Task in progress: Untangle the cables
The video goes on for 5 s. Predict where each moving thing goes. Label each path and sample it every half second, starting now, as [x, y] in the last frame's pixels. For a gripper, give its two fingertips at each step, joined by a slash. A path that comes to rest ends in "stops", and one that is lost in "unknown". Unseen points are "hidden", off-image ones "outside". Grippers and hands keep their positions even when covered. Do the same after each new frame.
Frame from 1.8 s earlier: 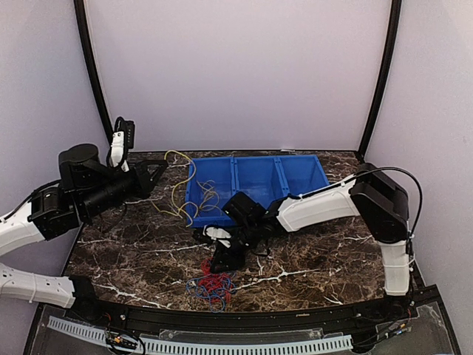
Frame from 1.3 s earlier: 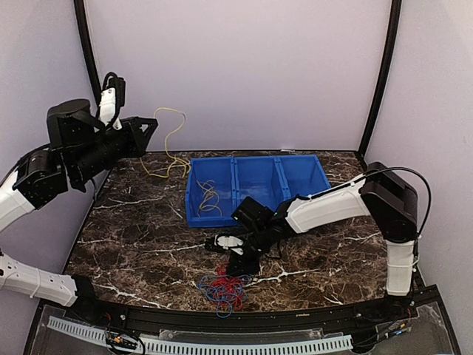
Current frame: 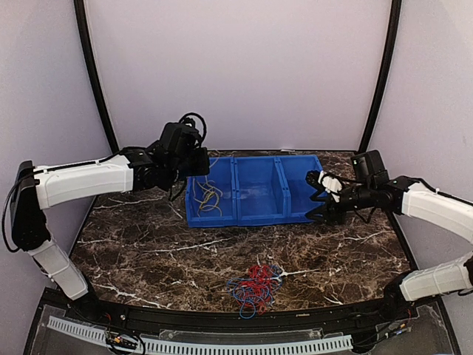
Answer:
blue cable: [250, 291] [250, 291] [250, 291] [250, 291] [250, 291] [249, 289] [241, 280] [233, 271] [227, 269] [203, 246] [178, 223]
blue cable: [256, 288] [256, 288] [256, 288] [256, 288] [256, 288] [254, 286] [247, 279] [239, 272] [233, 276] stops
blue cable: [263, 283] [263, 283] [263, 283] [263, 283] [263, 283] [262, 282] [254, 276] [246, 271] [239, 274] stops
red cable bundle: [257, 285] [257, 285] [257, 285] [257, 285] [257, 285] [256, 283] [248, 275] [241, 267] [234, 270] [228, 271] [229, 271]
robot's left gripper: [202, 158]/[202, 158] [211, 163]/[213, 162] [205, 168]/[217, 166] [235, 205]/[245, 210] [229, 270]/[237, 277] [231, 278]/[237, 284] [237, 276]/[238, 277] [220, 248]/[221, 248] [212, 240]/[213, 240] [197, 228]/[197, 228] [93, 126]/[93, 126]
robot's right gripper: [307, 215]/[312, 198] [309, 215]/[314, 198] [308, 215]/[314, 198] [305, 221]/[308, 207] [300, 229]/[302, 215] [300, 230]/[302, 216] [298, 230]/[300, 214] [260, 252]/[255, 234] [229, 266]/[230, 250] [224, 265]/[225, 261] [226, 268]/[227, 264]

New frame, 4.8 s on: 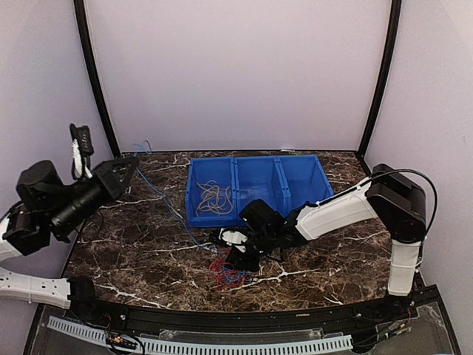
blue cable: [184, 221] [169, 225] [174, 242] [173, 246] [172, 246] [174, 248] [174, 248] [174, 248] [166, 233] [165, 212] [180, 241]
blue cable: [234, 274] [232, 275] [236, 272] [239, 272] [239, 271] [239, 271] [239, 271] [239, 271] [198, 286] [197, 283] [245, 277]
blue cable: [239, 274] [239, 274] [244, 270] [247, 267] [247, 266] [247, 266] [247, 266] [247, 266] [203, 284] [202, 284] [252, 272]
red cable bundle: [228, 271] [229, 271] [231, 274] [234, 270] [234, 269] [234, 268] [234, 268] [234, 268] [198, 281] [202, 278] [249, 280]
robot's left gripper: [137, 160]/[137, 160] [121, 153]/[121, 153] [140, 187]/[141, 187] [143, 195]/[143, 195] [139, 197]/[139, 197] [140, 200]/[140, 200] [140, 201]/[140, 201] [137, 202]/[138, 202] [137, 204]/[137, 204] [142, 203]/[142, 203] [151, 200]/[151, 200]
robot's right gripper: [226, 268]/[227, 264] [227, 272]/[229, 263] [224, 264]/[224, 247] [202, 297]/[197, 278] [185, 286]/[185, 285] [176, 246]/[171, 231] [197, 294]/[193, 277] [187, 293]/[186, 288] [158, 227]/[158, 226] [176, 196]/[176, 195] [204, 264]/[203, 264]

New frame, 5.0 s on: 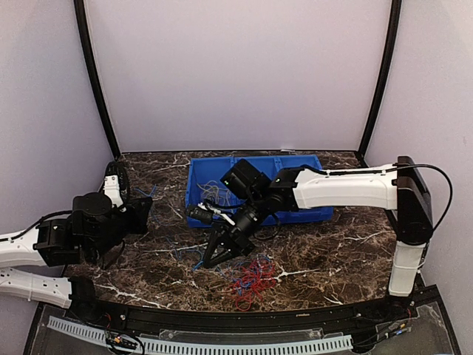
blue cable: [182, 244] [197, 253] [203, 258] [205, 254] [205, 253] [193, 235] [154, 180] [171, 169] [219, 153] [254, 144] [255, 154]
robot's left gripper: [151, 200]/[151, 200] [167, 198]/[177, 205] [198, 222]/[206, 232] [183, 221]/[190, 234] [200, 235]/[201, 237] [178, 206]/[178, 206] [132, 128]/[132, 129] [170, 96]/[171, 97] [223, 69]/[224, 69] [256, 79]/[256, 79] [260, 88]/[261, 88]
robot's right gripper: [204, 265]/[204, 265] [191, 237]/[191, 236] [194, 237]/[194, 237] [199, 228]/[199, 228] [203, 229]/[203, 229] [226, 269]/[225, 261] [235, 277]/[234, 276] [248, 253]/[247, 238] [284, 219]/[288, 203] [299, 202]/[305, 188] [300, 202]/[306, 188]

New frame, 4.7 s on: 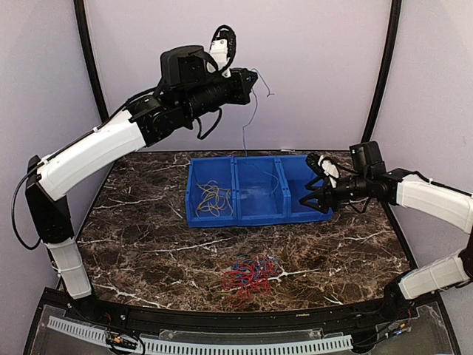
blue cable: [257, 139] [253, 167] [251, 185] [252, 192] stops
blue cable: [250, 269] [250, 269] [250, 269] [250, 269] [250, 269] [250, 269] [250, 269] [250, 269] [250, 269] [248, 267] [244, 251]
robot's left gripper: [256, 77]/[256, 77] [260, 112]/[260, 112] [259, 145]/[259, 145] [258, 160]/[259, 160] [247, 171]/[258, 173] [234, 190]/[242, 195] [230, 232]/[238, 238] [238, 248]/[247, 254] [246, 253]/[250, 256] [249, 252]/[249, 252] [238, 214]/[238, 214]
robot's right gripper: [300, 201]/[306, 187] [300, 203]/[306, 189] [300, 205]/[305, 190] [300, 206]/[305, 191] [300, 207]/[305, 192] [300, 210]/[303, 195] [286, 235]/[285, 220] [285, 244]/[284, 229] [285, 244]/[284, 229] [285, 244]/[285, 228] [280, 231]/[282, 216]

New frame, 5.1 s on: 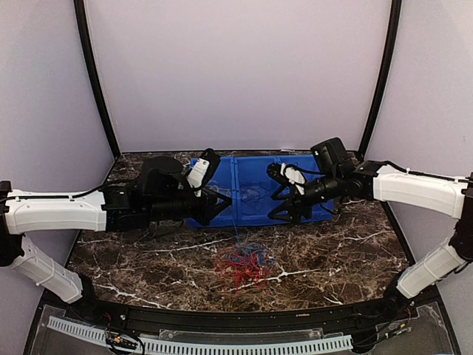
blue cable: [242, 247] [231, 234] [227, 237] [242, 241] [246, 235] [247, 237] [248, 242] [254, 236] [255, 233] [256, 228] [254, 222]
blue cable: [255, 258] [243, 250] [239, 252] [241, 258] [246, 258] [245, 258] [244, 259] [248, 257] stops
red cable bundle: [244, 269] [236, 264] [236, 267] [243, 271] [244, 269] stops
robot's left gripper: [230, 201]/[230, 202] [215, 180]/[215, 180] [174, 101]/[174, 101] [129, 59]/[130, 59] [177, 182]/[179, 183] [195, 229]/[209, 231] [209, 248]/[223, 247] [211, 252]/[224, 251] [216, 251]/[229, 250] [227, 235]/[232, 236] [230, 220]/[231, 220]
robot's right gripper: [269, 217]/[272, 199] [225, 241]/[227, 224] [224, 254]/[225, 251] [245, 275]/[245, 274] [241, 258]/[241, 257] [243, 263]/[243, 262] [245, 270]/[245, 269] [254, 261]/[253, 250] stops

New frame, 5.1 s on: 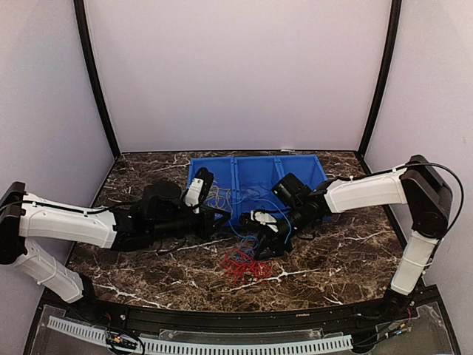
blue cable: [253, 220] [210, 129] [218, 144] [226, 160] [235, 175] [245, 181] [256, 187] [259, 195] stops
robot's left gripper: [229, 215]/[229, 215] [180, 118]/[180, 118] [114, 84]/[114, 83] [160, 150]/[161, 150] [205, 159]/[206, 160] [240, 150]/[241, 150] [246, 169]/[247, 169] [244, 163]/[256, 164] [245, 166]/[257, 172] [233, 233]/[243, 242] [246, 233]/[257, 237]
robot's right gripper: [256, 259]/[255, 249] [255, 268]/[254, 264] [255, 269]/[254, 263] [259, 254]/[258, 235] [284, 213]/[288, 187] [312, 197]/[323, 178] [312, 198]/[324, 179] [312, 200]/[323, 180] [313, 197]/[327, 178] [317, 191]/[332, 174] [296, 224]/[298, 207]

